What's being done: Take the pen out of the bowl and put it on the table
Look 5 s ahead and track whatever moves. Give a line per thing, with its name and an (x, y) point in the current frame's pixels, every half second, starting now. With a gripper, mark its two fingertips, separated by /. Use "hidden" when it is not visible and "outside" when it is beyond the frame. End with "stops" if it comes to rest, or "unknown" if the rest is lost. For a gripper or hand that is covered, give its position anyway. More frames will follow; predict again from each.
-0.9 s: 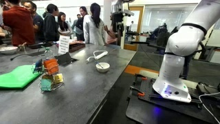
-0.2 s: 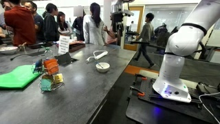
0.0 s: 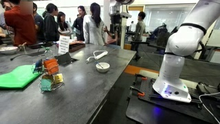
blue pen: (100, 65) (100, 65) (100, 65) (100, 65) (100, 65) (100, 65) (100, 65) (101, 65) (103, 62) (107, 58) (108, 58)
gripper: (118, 38)/(114, 39) (109, 48)/(105, 50) (105, 55)/(100, 58) (106, 60)/(101, 63) (105, 63)/(100, 66) (103, 65)/(100, 66) (102, 66)/(101, 67) (102, 66)/(101, 66) (101, 63)/(101, 63) (108, 56)/(107, 56) (108, 55)/(108, 56)

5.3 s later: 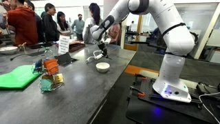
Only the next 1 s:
blue pen: (109, 58) (107, 59) (106, 62)
gripper: (107, 58)/(107, 58) (106, 58)/(105, 59) (104, 55)/(103, 58)

